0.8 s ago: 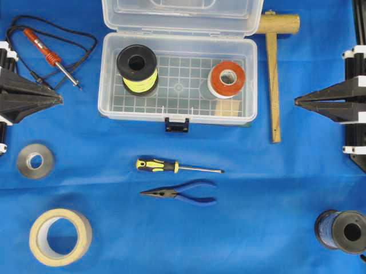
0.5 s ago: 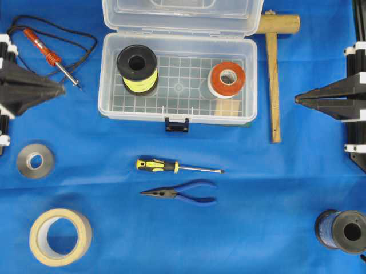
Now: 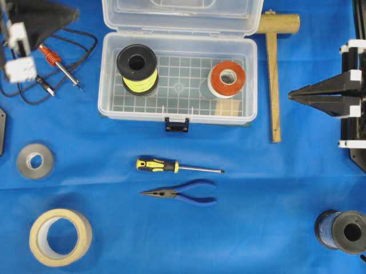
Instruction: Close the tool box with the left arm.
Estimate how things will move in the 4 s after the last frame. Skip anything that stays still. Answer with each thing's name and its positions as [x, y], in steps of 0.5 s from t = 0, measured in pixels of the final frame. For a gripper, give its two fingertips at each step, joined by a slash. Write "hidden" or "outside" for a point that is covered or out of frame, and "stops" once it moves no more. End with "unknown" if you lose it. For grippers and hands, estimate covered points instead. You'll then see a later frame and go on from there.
clear plastic tool box: [179, 62] [179, 62] [179, 62] [179, 62] [179, 62] [180, 65] [180, 69] [178, 73] [178, 73]
robot's left gripper: [81, 9]/[84, 18] outside outside outside outside/[165, 2] [154, 7]/[160, 52] [149, 84]/[147, 130] [131, 83]/[126, 134] [71, 73]/[64, 127]
robot's right gripper: [302, 103]/[302, 95] [298, 102]/[298, 95] [293, 103]/[293, 96] [292, 101]/[292, 94] stops

